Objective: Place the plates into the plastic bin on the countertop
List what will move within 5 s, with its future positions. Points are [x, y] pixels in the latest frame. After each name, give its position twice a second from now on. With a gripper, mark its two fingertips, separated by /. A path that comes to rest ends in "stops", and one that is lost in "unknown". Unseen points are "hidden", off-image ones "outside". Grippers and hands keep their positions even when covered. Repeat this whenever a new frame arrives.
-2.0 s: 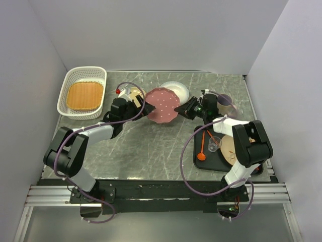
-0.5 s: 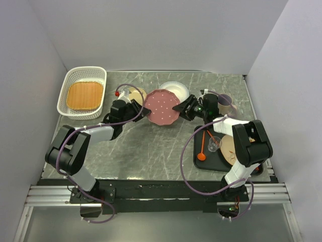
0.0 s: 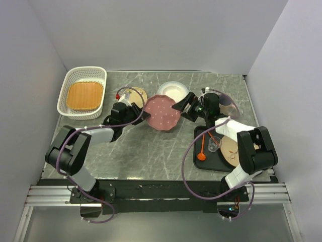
pink polka-dot plate: [163, 112] [161, 118] [160, 115] [148, 106] [132, 99] [118, 95] [107, 91] [97, 89] [86, 90] [83, 92] [82, 95]
robot's left gripper: [148, 115]/[150, 114] [146, 119]/[148, 118] [146, 116]/[148, 115] [134, 109]/[136, 107] [118, 103]/[120, 101] [104, 101]/[106, 99] [94, 98]/[95, 96] [85, 97]/[86, 95] [76, 100]/[76, 98] [72, 101]/[72, 99] [74, 106]/[74, 104]

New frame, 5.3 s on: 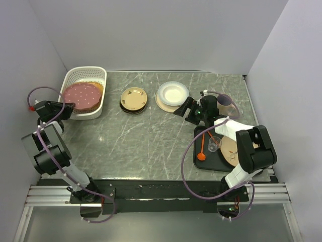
robot's left gripper: [73, 106]/[73, 103] [72, 103]/[73, 100] [75, 100]/[75, 97] [76, 101]/[77, 97] [73, 104]/[77, 93] [68, 98]/[77, 85] [81, 90]/[93, 79] [95, 92]/[109, 83] [119, 98]/[133, 92] [125, 102]/[140, 97] [127, 107]/[142, 102]
robot's right gripper: [174, 112]/[185, 118] [174, 113]/[185, 119] [174, 113]/[185, 119] [174, 113]/[184, 119] [174, 113]/[184, 119] [174, 113]/[184, 119] [174, 113]/[184, 119] [174, 112]/[184, 118] [174, 107]/[184, 114] [174, 103]/[183, 110] [176, 99]/[183, 106]

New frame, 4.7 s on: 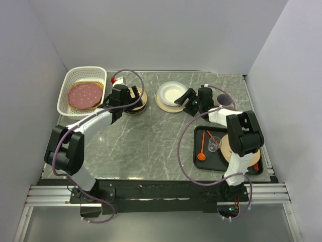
white deep plate: [174, 93] [174, 93] [174, 93] [174, 93] [174, 93] [173, 94] [173, 95] [172, 100] [168, 101] [163, 102] [160, 103]
robot's left gripper: [127, 105]/[141, 101] [127, 106]/[142, 102] [127, 106]/[142, 101] [127, 106]/[142, 102] [127, 106]/[142, 102] [126, 108]/[141, 103] [126, 109]/[141, 104] [129, 108]/[144, 103] [135, 106]/[148, 102] [139, 107]/[152, 103] [143, 108]/[153, 105]
robot's right gripper: [176, 101]/[183, 109] [176, 101]/[183, 108] [176, 98]/[184, 106] [177, 98]/[184, 105] [179, 97]/[182, 102] [180, 99]/[181, 101] [180, 101]/[180, 102] [179, 104]/[180, 106] [177, 103]/[178, 104] [171, 104]/[172, 105] [166, 107]/[167, 108]

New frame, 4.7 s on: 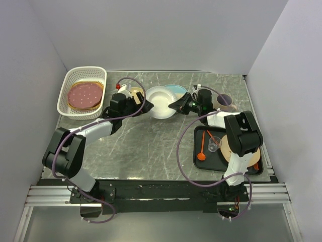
white deep plate: [161, 102] [159, 103] [158, 104] [157, 108] [155, 109] [151, 109] [134, 101] [122, 98] [114, 98] [107, 97] [101, 97]
robot's left gripper: [141, 109]/[153, 105] [146, 107]/[149, 106] [147, 105]/[147, 105] [146, 106]/[147, 106] [145, 110]/[146, 110] [139, 109]/[140, 108] [122, 102]/[123, 102] [110, 102]/[110, 101] [103, 103]/[104, 102] [97, 102]/[97, 102] [91, 102]/[92, 102]
robot's right gripper: [169, 106]/[170, 107] [165, 108]/[166, 109] [165, 107]/[166, 108] [163, 106]/[167, 111] [163, 106]/[170, 112] [163, 107]/[172, 114] [164, 109]/[173, 115] [164, 110]/[173, 116] stops

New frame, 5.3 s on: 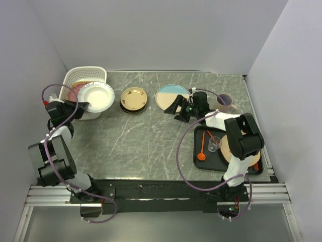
white deep plate: [96, 97] [89, 98] [86, 98] [84, 99] [82, 99] [82, 96] [85, 94] stops
robot's left gripper: [87, 103]/[88, 103] [81, 105]/[81, 105] [78, 106]/[78, 105] [76, 108]/[76, 107] [75, 107]/[75, 106] [74, 104]/[74, 103] [75, 101]/[76, 95] [71, 105]/[72, 91] [66, 108]/[68, 93] [82, 103]/[89, 91] [99, 104]/[108, 95]
robot's right gripper: [165, 112]/[174, 117] [164, 112]/[174, 117] [164, 112]/[174, 117] [164, 112]/[173, 117] [164, 112]/[173, 118] [164, 112]/[173, 118] [164, 112]/[173, 118] [164, 113]/[173, 119] [168, 111]/[178, 118] [174, 110]/[184, 117] [178, 104]/[187, 111]

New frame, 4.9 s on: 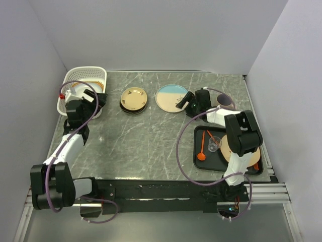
blue and cream plate: [173, 98] [172, 98] [171, 99] [165, 105] [159, 116] [156, 123] [157, 123] [160, 124] [163, 126] stops
robot's left gripper: [97, 104]/[106, 94] [102, 104]/[112, 95] [109, 106]/[119, 97] [122, 112]/[133, 105] [127, 116]/[138, 109] [133, 125]/[140, 120] [140, 123]/[147, 119] [143, 125]/[148, 123] [148, 130]/[151, 129] [150, 135]/[150, 135] [149, 136]/[149, 135]
robot's right gripper: [177, 106]/[187, 114] [183, 109]/[185, 110] [184, 109]/[185, 109] [181, 112]/[183, 113] [175, 124]/[176, 124] [174, 128]/[175, 128] [175, 128]/[176, 128] [178, 128]/[179, 128] stops

